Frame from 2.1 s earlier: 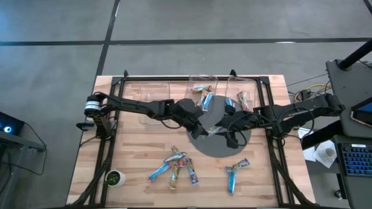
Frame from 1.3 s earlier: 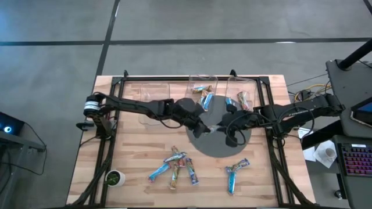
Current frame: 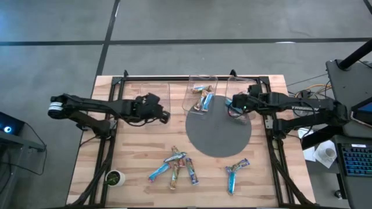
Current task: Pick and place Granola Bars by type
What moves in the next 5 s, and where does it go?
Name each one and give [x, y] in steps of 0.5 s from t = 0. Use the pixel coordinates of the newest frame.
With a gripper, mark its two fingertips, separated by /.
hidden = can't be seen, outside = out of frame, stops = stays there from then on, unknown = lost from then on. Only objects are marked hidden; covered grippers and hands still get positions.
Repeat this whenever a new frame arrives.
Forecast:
robot's left gripper: [162, 105]/[162, 106] [163, 110]/[164, 110] [165, 127]/[166, 127] [165, 136]/[165, 136] [164, 141]/[164, 141] [161, 149]/[161, 150] [166, 156]/[166, 157] [171, 158]/[171, 159] [180, 151]/[180, 152] [185, 145]/[186, 145] [180, 138]/[181, 139]
robot's right gripper: [241, 96]/[248, 96] [224, 120]/[228, 116] [228, 124]/[231, 120] [227, 125]/[230, 120] [227, 139]/[228, 133] [211, 136]/[212, 131] [201, 139]/[204, 135] [212, 137]/[213, 130] [224, 131]/[224, 124] [223, 121]/[225, 114] [219, 114]/[222, 108]

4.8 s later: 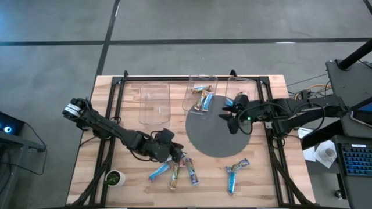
blue granola bar: [175, 157] [175, 157] [175, 157] [175, 157] [175, 157] [175, 157] [175, 157] [175, 156] [171, 145] [159, 111] [154, 97]
robot's left gripper: [182, 146]/[183, 146] [178, 131]/[179, 131] [176, 136]/[178, 140] [169, 151]/[170, 155] [172, 157]/[173, 161] [169, 158]/[170, 162] [169, 155]/[170, 160] [169, 157]/[171, 161] [170, 156]/[170, 157] [158, 118]/[159, 119] [156, 102]/[157, 102]

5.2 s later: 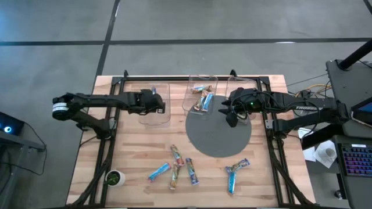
blue granola bar: [155, 98] [158, 108] stops
granola bar with blue ends: [192, 171] [192, 171] [192, 171] [192, 171] hidden hidden hidden [182, 139] [167, 111] hidden [166, 112]
robot's left gripper: [153, 105]/[154, 105] [156, 108]/[160, 109] [177, 121]/[180, 122] [186, 145]/[190, 145] [191, 169]/[196, 169] [191, 179]/[196, 179] [193, 174]/[196, 174] [186, 145]/[187, 145] [160, 108]/[161, 108] [161, 113]/[162, 113] [163, 109]/[167, 109]
robot's right gripper: [219, 110]/[221, 104] [219, 110]/[221, 104] [219, 110]/[222, 104] [222, 112]/[223, 105] [224, 118]/[225, 111] [226, 118]/[226, 111] [226, 118]/[226, 111] [224, 116]/[224, 109] [224, 109]/[225, 102] [225, 104]/[227, 98] [223, 107]/[225, 101]

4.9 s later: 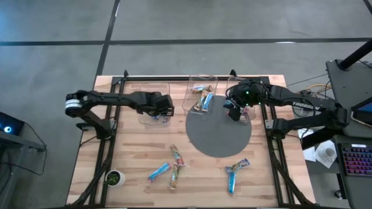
granola bar with blue ends: [238, 166] [238, 166] [238, 166] [238, 166] [238, 166] [238, 166] [238, 166] [237, 166] [237, 166] [233, 160] [223, 144]
robot's left gripper: [159, 110]/[164, 111] [187, 114]/[191, 116] [191, 130]/[195, 130] [193, 126]/[197, 127] [185, 126]/[188, 129] [185, 126]/[188, 130] [185, 127]/[188, 130] [183, 127]/[187, 130] [180, 130]/[183, 133] [171, 118]/[174, 120] [188, 124]/[190, 128]
robot's right gripper: [223, 106]/[226, 100] [223, 108]/[225, 102] [227, 121]/[227, 114] [231, 126]/[231, 119] [239, 151]/[240, 144] [247, 165]/[247, 158] [244, 169]/[242, 162] [241, 170]/[238, 158] [241, 168]/[240, 159] [237, 160]/[237, 159] [225, 145]/[225, 144]

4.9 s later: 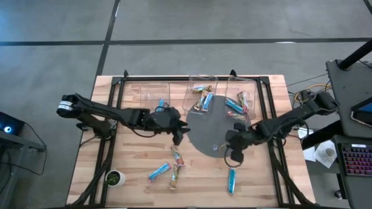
granola bar with blue ends: [224, 145] [216, 139] [213, 132] [211, 129] [211, 129] [211, 129] [211, 129] [210, 129] [206, 127] [185, 110] [159, 92]
robot's left gripper: [187, 124]/[190, 128] [189, 123]/[190, 128] [192, 125]/[193, 131] [199, 128]/[199, 134] [203, 128]/[202, 134] [206, 128]/[206, 133] [206, 126]/[205, 131] [203, 126]/[203, 129] [200, 125]/[200, 126] [185, 113]/[185, 113] [155, 91]/[155, 91]
robot's right gripper: [228, 147]/[228, 146] [219, 140]/[219, 139] [215, 134]/[215, 134] [213, 132]/[214, 131] [213, 132]/[214, 131] [214, 132]/[214, 131] [214, 132]/[214, 131] [214, 132]/[214, 131] [216, 132]/[216, 130] [222, 127]/[226, 120] [221, 128]/[225, 120]

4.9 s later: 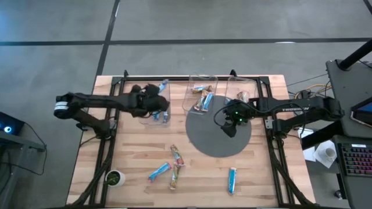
granola bar with blue ends: [159, 90] [157, 99] [155, 105] stops
light blue granola bar: [232, 181] [232, 181] [232, 181] [232, 181] [232, 181] [232, 181] [232, 181] [232, 181] [231, 179] [216, 147] [201, 112]
robot's left gripper: [157, 92]/[157, 92] [149, 96]/[151, 97] [159, 107]/[163, 110] [173, 123]/[176, 127] [175, 134]/[178, 138] [175, 135]/[178, 138] [175, 133]/[178, 135] stops
robot's right gripper: [221, 128]/[225, 120] [222, 128]/[225, 121] [227, 135]/[229, 127] [238, 156]/[234, 148] [246, 174]/[238, 166] [240, 175]/[232, 168] [238, 173]/[230, 168] [238, 180]/[229, 176] [234, 179]/[229, 174] [220, 158]/[219, 155] [201, 100]/[203, 99]

